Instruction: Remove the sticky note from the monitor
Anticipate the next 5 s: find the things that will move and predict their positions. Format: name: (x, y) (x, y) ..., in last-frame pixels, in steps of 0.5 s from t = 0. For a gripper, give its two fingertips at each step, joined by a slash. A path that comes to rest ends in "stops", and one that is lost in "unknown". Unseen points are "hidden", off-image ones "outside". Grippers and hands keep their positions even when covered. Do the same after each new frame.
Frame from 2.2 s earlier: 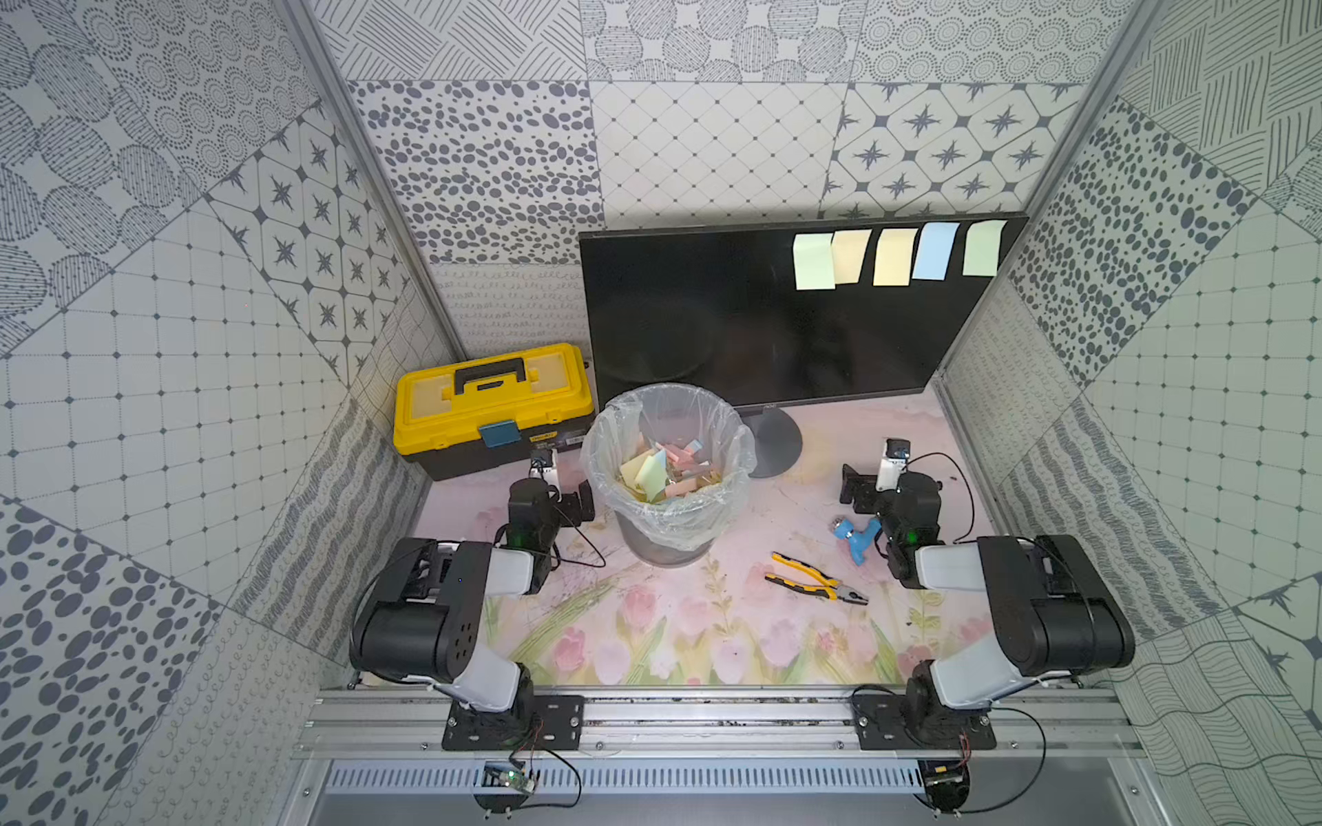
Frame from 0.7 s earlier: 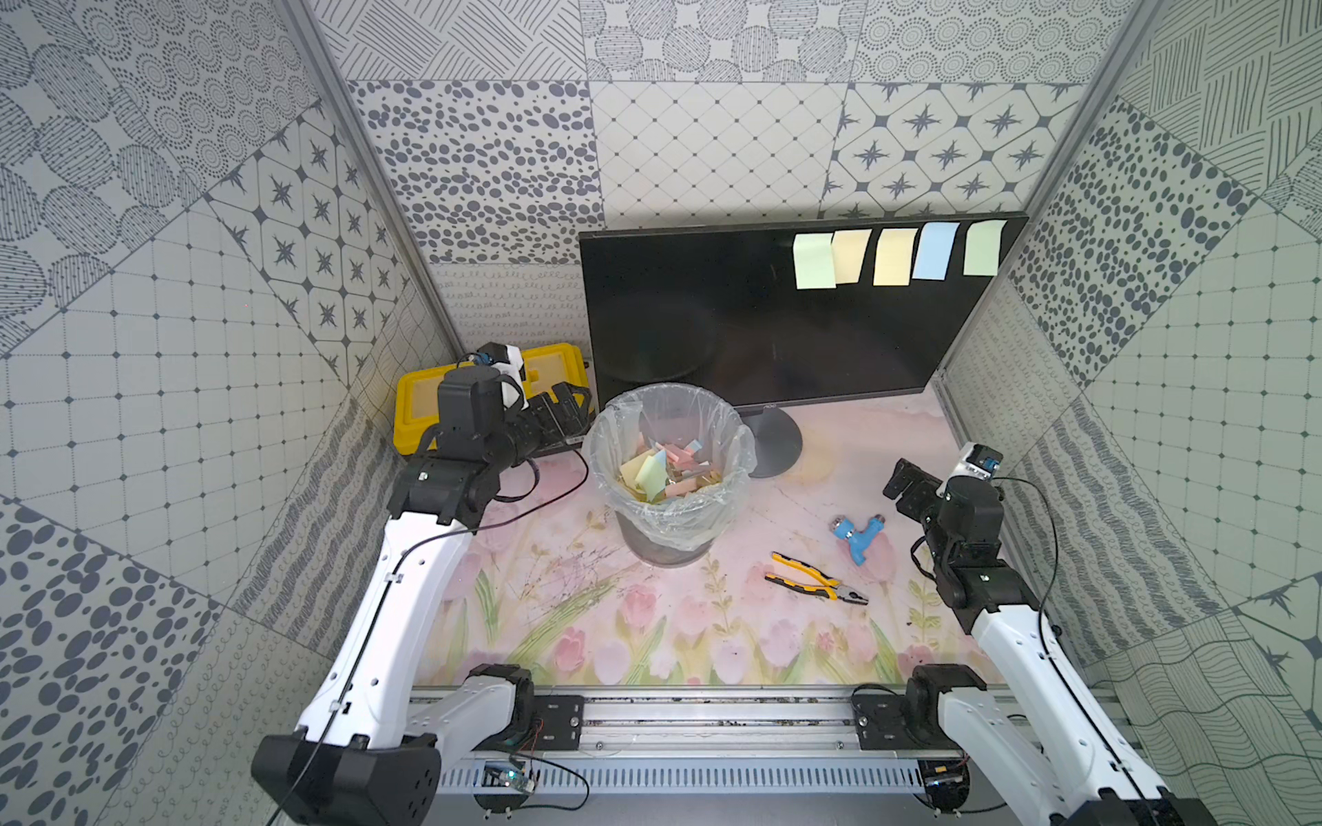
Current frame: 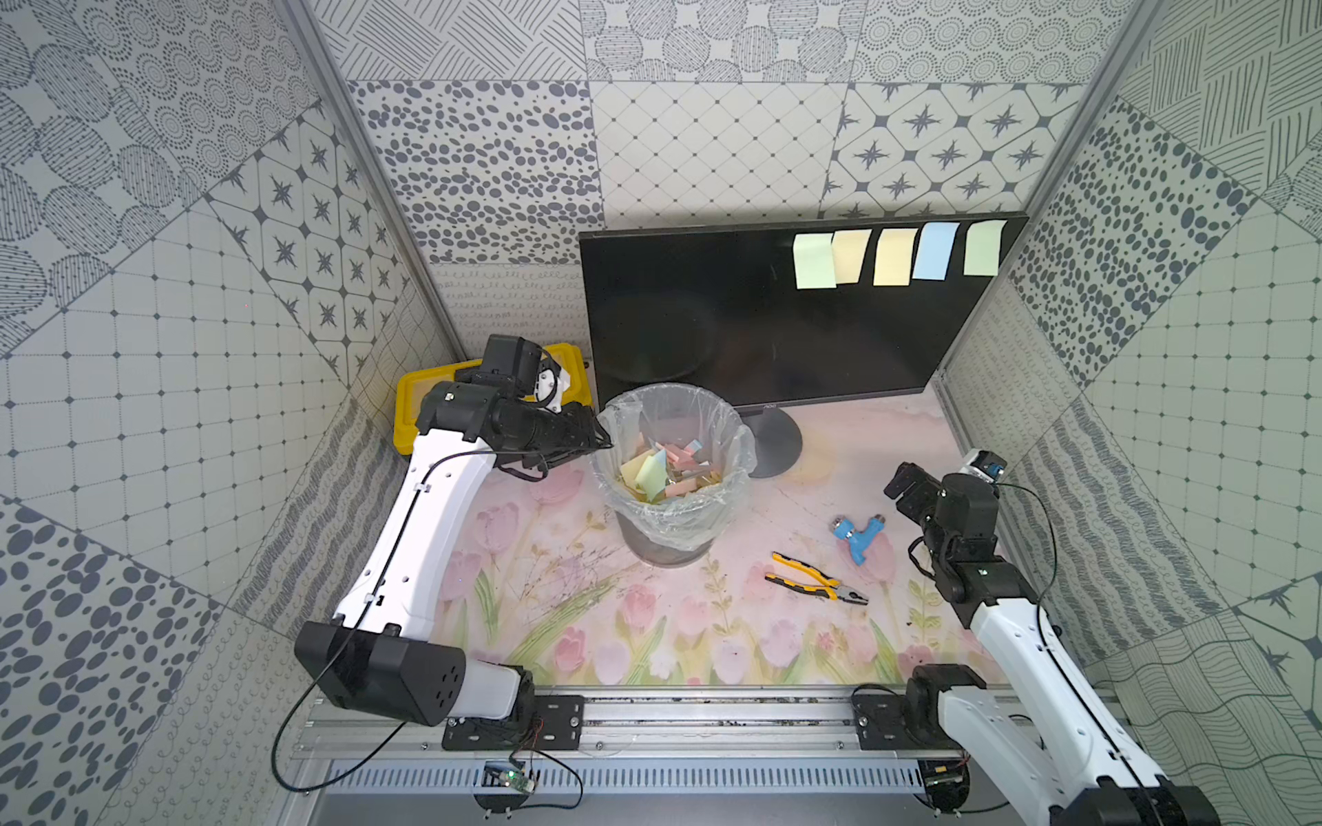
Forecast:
trash bin with plastic liner: (669, 473) (671, 473) (682, 487) (701, 510) (723, 522) stops
robot's left gripper: (581, 448)/(608, 438) (597, 449)/(608, 445) (610, 456)/(616, 454) (628, 482)/(634, 481) (655, 485)/(670, 482) (630, 476)/(671, 469) (556, 424)/(611, 410) (530, 394)/(586, 377) stops
robot's right gripper: (904, 465)/(949, 497) (905, 464)/(949, 497) (905, 465)/(949, 497) (906, 456)/(951, 487) (904, 451)/(951, 480) (925, 393)/(975, 420) (987, 322)/(1022, 357) (1045, 311)/(1027, 353) (1007, 262)/(984, 300) (1001, 255)/(990, 271) (995, 255)/(994, 257)

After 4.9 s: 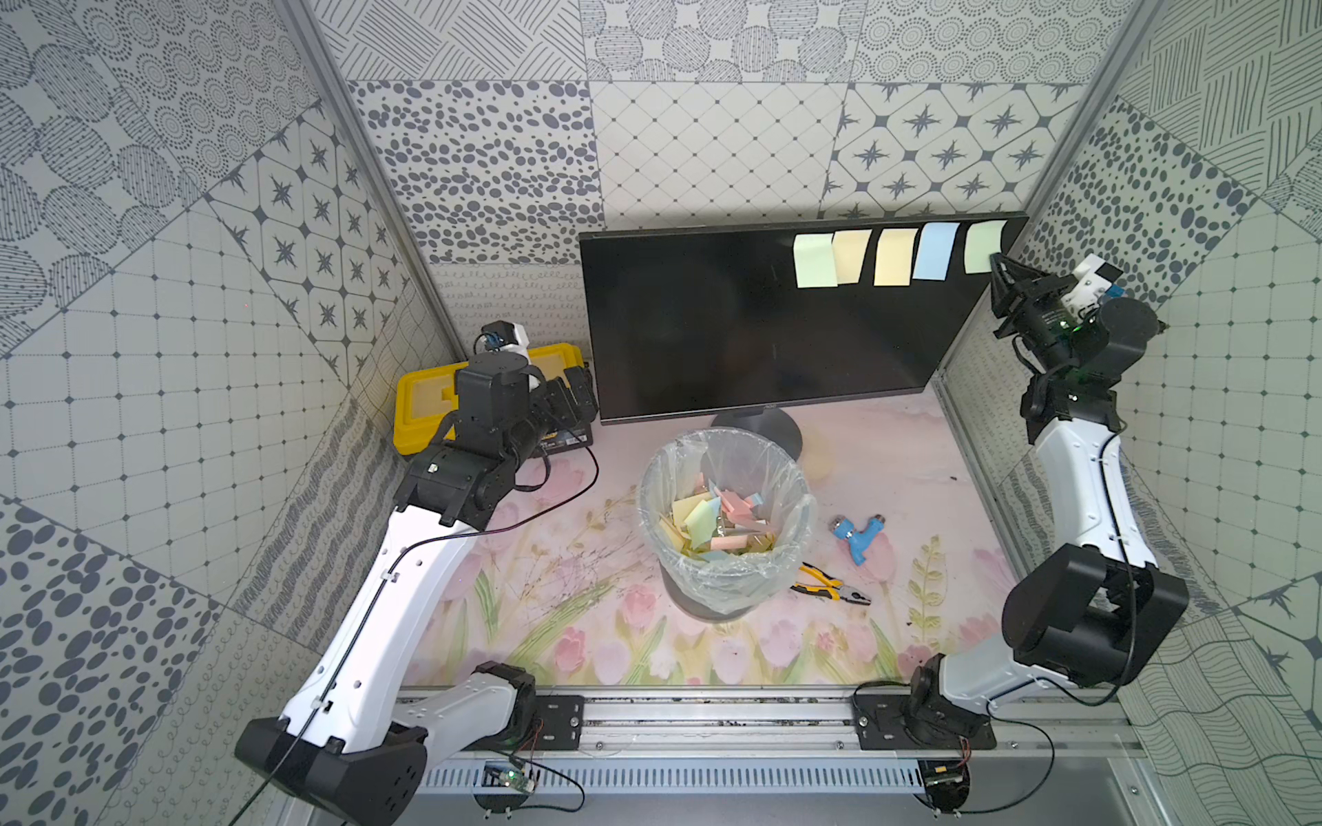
green sticky note: (983, 248) (991, 246) (999, 251) (973, 263) (839, 319) (734, 420) (709, 497) (702, 520) (698, 529) (700, 518) (700, 516)
robot's left gripper: (527, 389)/(584, 372) (521, 380)/(579, 365) (519, 376)/(578, 362) (547, 379)/(604, 374) (587, 406)/(631, 406) (625, 440)/(658, 440) (645, 459)/(670, 458) (647, 457)/(672, 456) (646, 461)/(670, 459) (623, 442)/(665, 444) (597, 386)/(647, 391)
robot's right gripper: (996, 255)/(995, 257) (1000, 252)/(1000, 254) (1020, 256)/(1021, 258) (993, 260)/(994, 261) (859, 314)/(860, 314) (736, 418)/(738, 417) (713, 489)/(715, 487) (708, 517)/(726, 492) (685, 529)/(706, 500) (704, 489)/(741, 453) (798, 409)/(842, 396)

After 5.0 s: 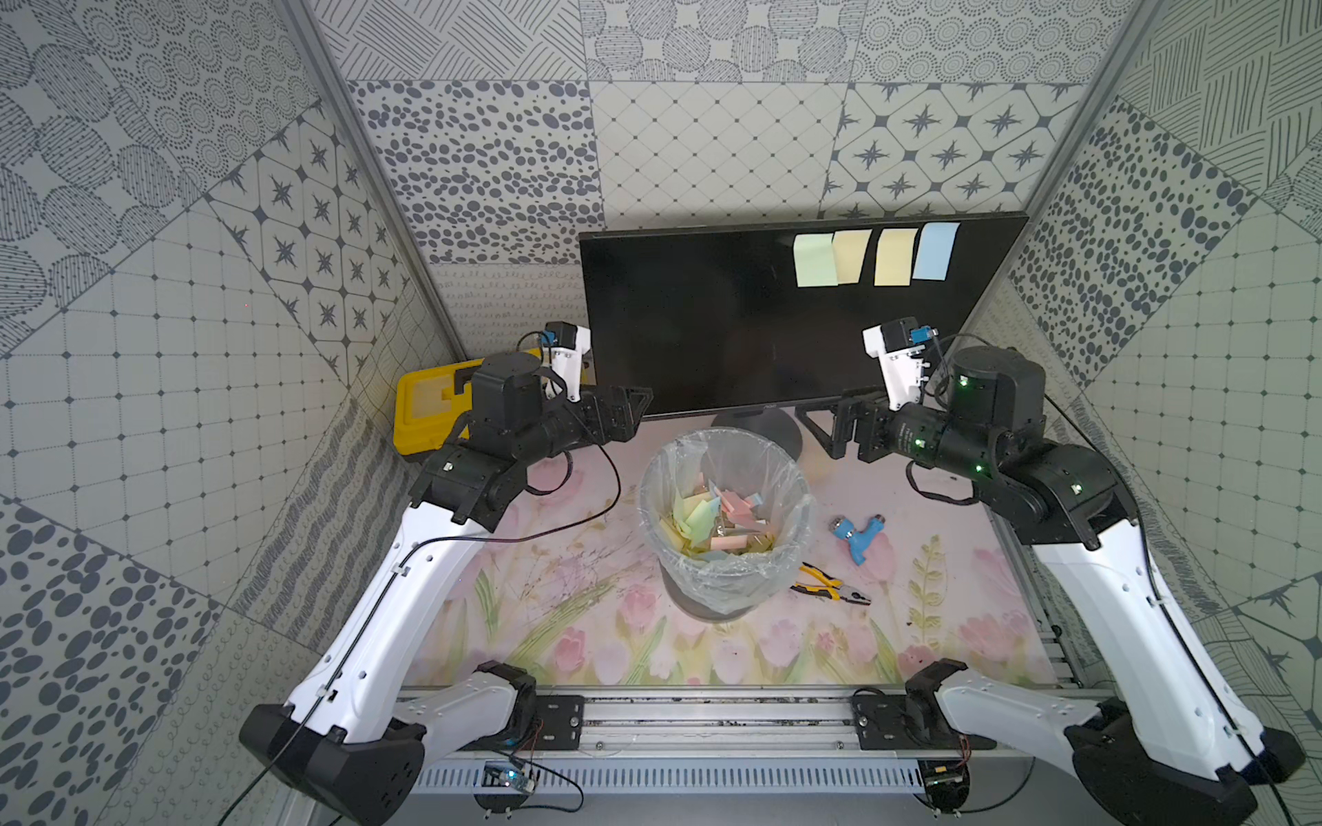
blue sticky note: (934, 250) (934, 250) (934, 250) (934, 250) (934, 250) (936, 250) (937, 249) (946, 248) (957, 250) (898, 278) (792, 368)
robot's left gripper: (597, 386)/(647, 391) (592, 376)/(643, 379) (607, 390)/(651, 389) (636, 421)/(671, 416) (651, 426)/(681, 421) (652, 426)/(682, 422) (652, 425)/(682, 421) (653, 424)/(683, 420) (648, 427)/(682, 425) (647, 436)/(678, 438) (648, 456)/(668, 458)
robot's right gripper: (798, 409)/(842, 396) (877, 398)/(910, 415) (936, 363)/(940, 392) (964, 303)/(945, 332) (955, 258)/(934, 281) (950, 253)/(940, 266) (943, 264)/(942, 266) (953, 258)/(952, 260) (968, 262)/(968, 263) (910, 283)/(911, 283) (807, 374)/(809, 373)

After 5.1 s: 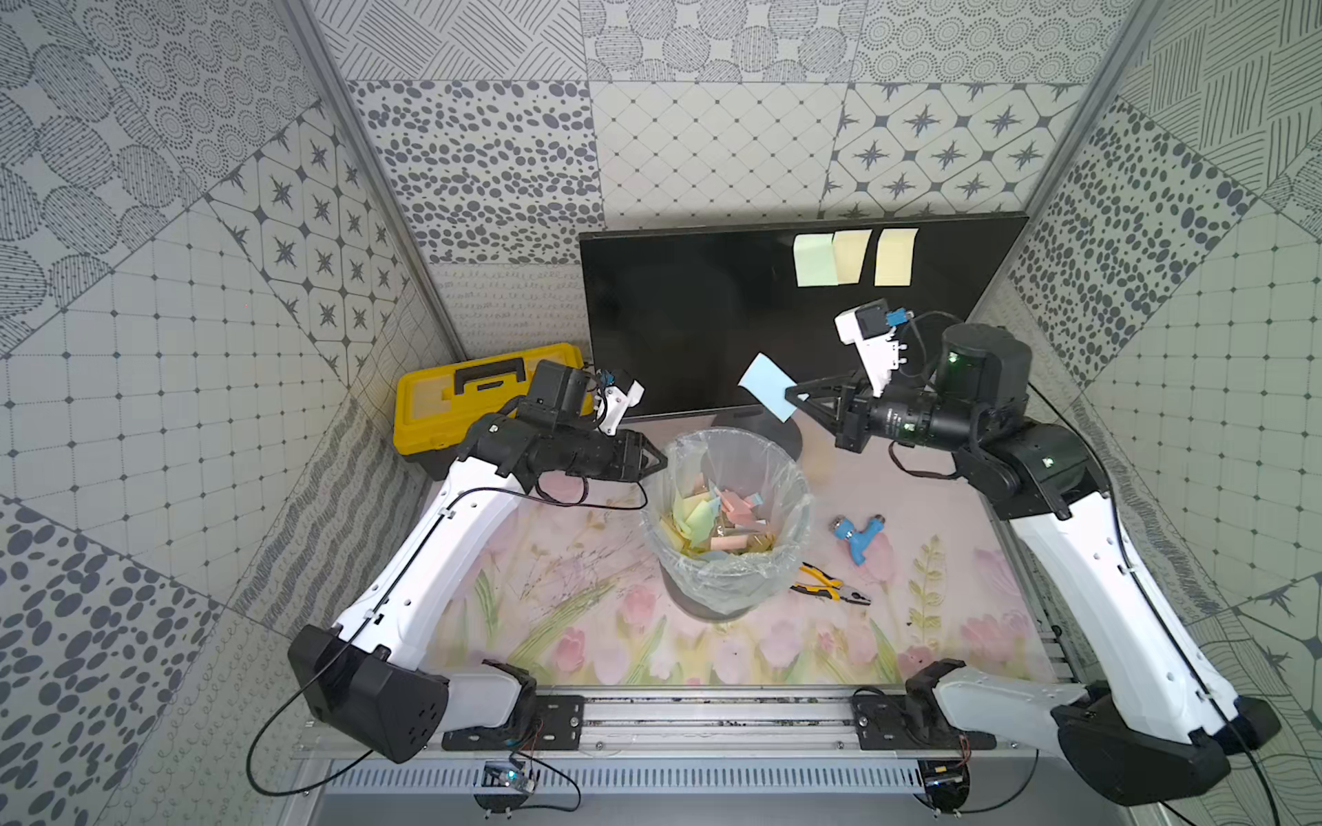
blue sticky note: (770, 386) (717, 483) (699, 512) (696, 522) stops
robot's left gripper: (650, 456)/(667, 458) (654, 460)/(663, 461) (654, 463)/(663, 464) (655, 463)/(663, 464) (651, 461)/(663, 463) (630, 436)/(665, 442) (607, 407)/(654, 410) (610, 395)/(656, 399) stops
robot's right gripper: (786, 395)/(787, 393) (726, 483)/(727, 482) (703, 519)/(705, 517) (706, 522)/(719, 502) (705, 510)/(730, 474) (734, 438)/(775, 400) (860, 342)/(911, 337) (943, 306)/(958, 332) (942, 270)/(932, 302) (909, 254)/(900, 280) (902, 257)/(899, 265)

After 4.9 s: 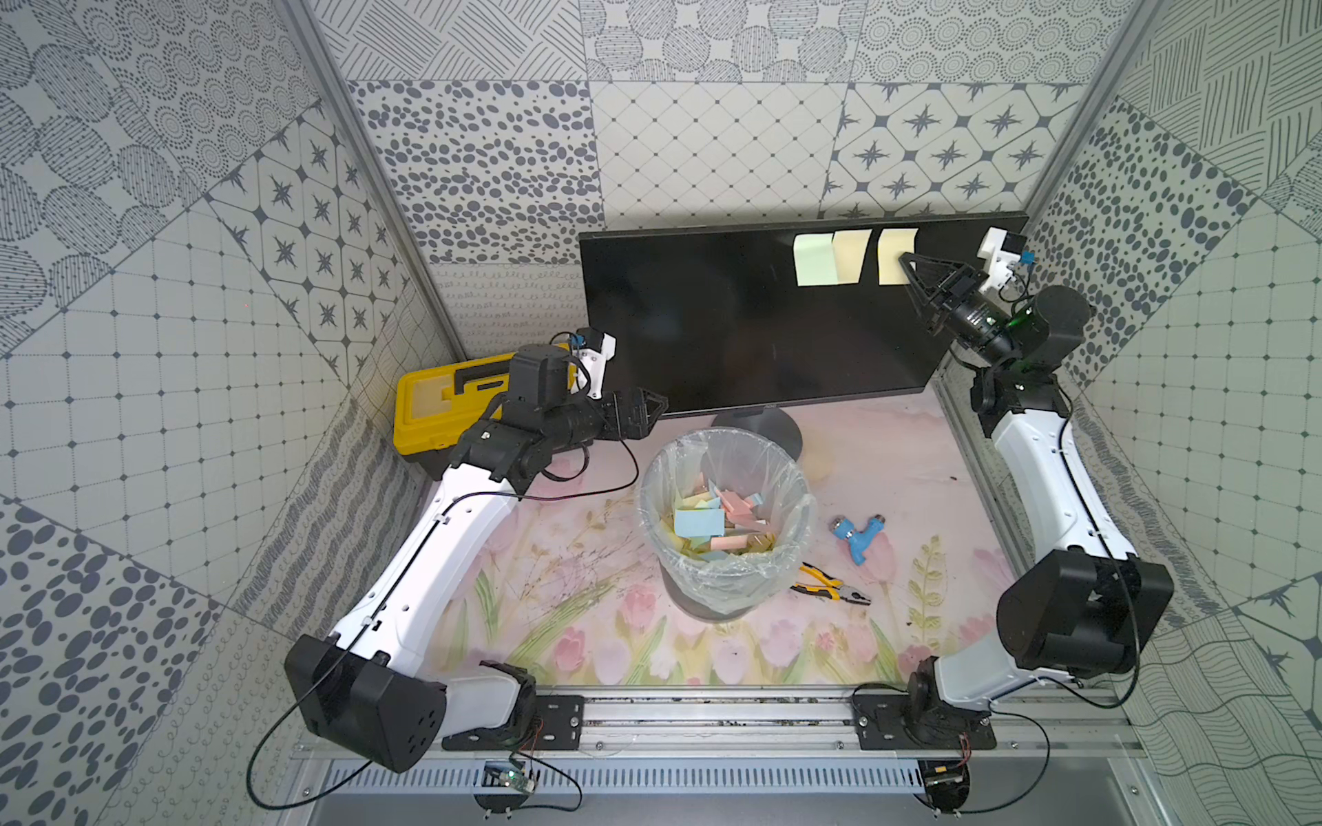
yellow sticky note: (896, 256) (895, 256) (906, 252) (910, 262) (873, 301) (793, 371) (728, 438) (696, 487) (690, 504) (694, 516) (692, 519)
robot's left gripper: (618, 397)/(663, 400) (621, 398)/(666, 401) (622, 397)/(667, 400) (621, 397)/(666, 400) (640, 422)/(672, 428) (653, 448)/(669, 450) (658, 452)/(669, 454) (658, 452)/(668, 453) (657, 451)/(667, 452) (656, 450)/(667, 452) (647, 447)/(672, 451)
robot's right gripper: (903, 255)/(899, 266) (901, 263)/(900, 264) (914, 256)/(914, 257) (922, 264)/(922, 265) (876, 310)/(877, 310) (795, 375)/(797, 374) (726, 450)/(728, 448) (701, 486)/(703, 485) (697, 514)/(710, 500) (687, 515)/(713, 484) (697, 480)/(727, 447)

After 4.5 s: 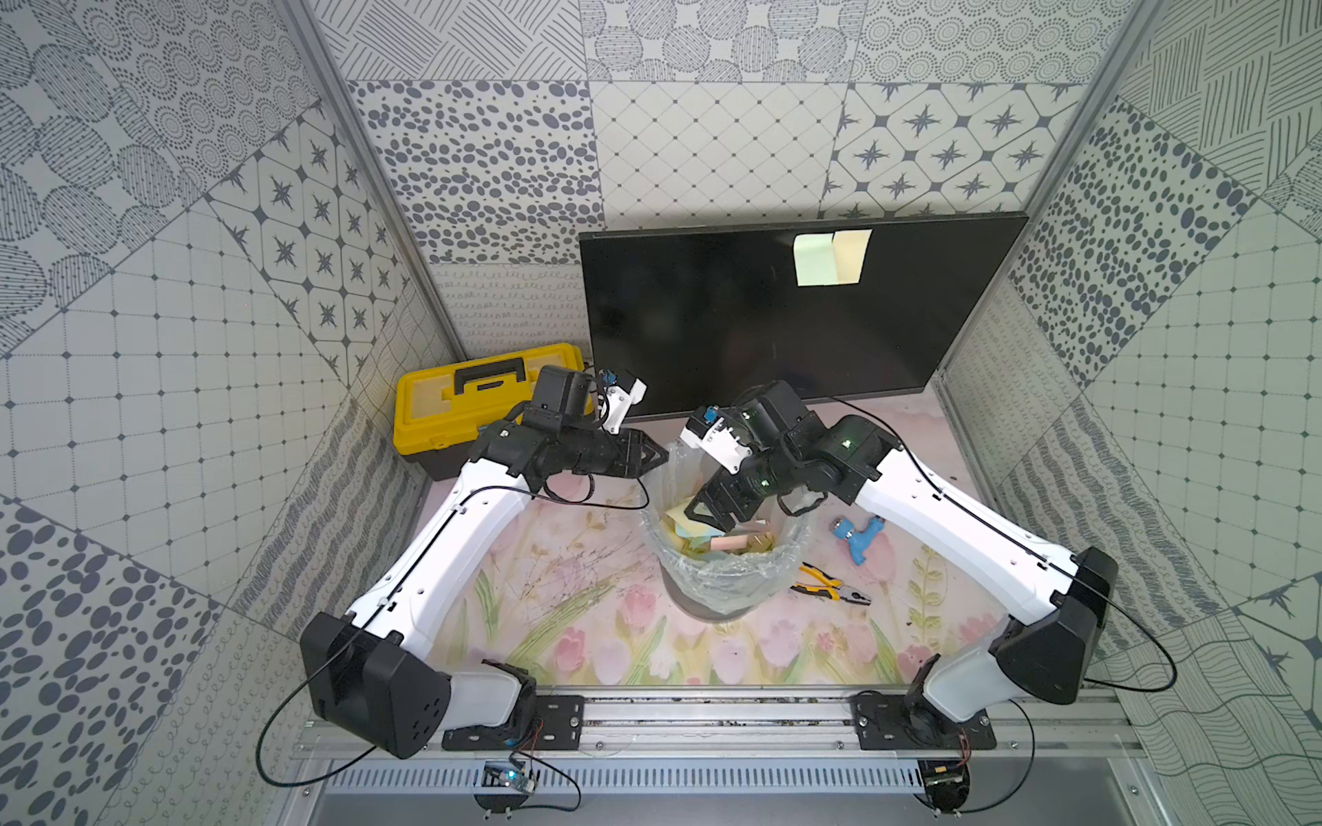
robot's left gripper: (656, 450)/(667, 452) (647, 447)/(672, 451) (627, 423)/(670, 432) (588, 391)/(640, 398) (578, 382)/(633, 386) (579, 382)/(634, 386) (579, 381)/(634, 385) (578, 381)/(633, 384) (578, 381)/(632, 384) (578, 382)/(633, 385) (594, 391)/(644, 399)
robot's right gripper: (687, 516)/(713, 484) (697, 480)/(727, 447) (744, 424)/(782, 402) (829, 347)/(851, 355) (858, 297)/(854, 319) (845, 271)/(842, 290) (822, 269)/(822, 282) (822, 267)/(822, 269) (823, 262)/(823, 264) (827, 254)/(827, 255) (818, 267)/(818, 267)

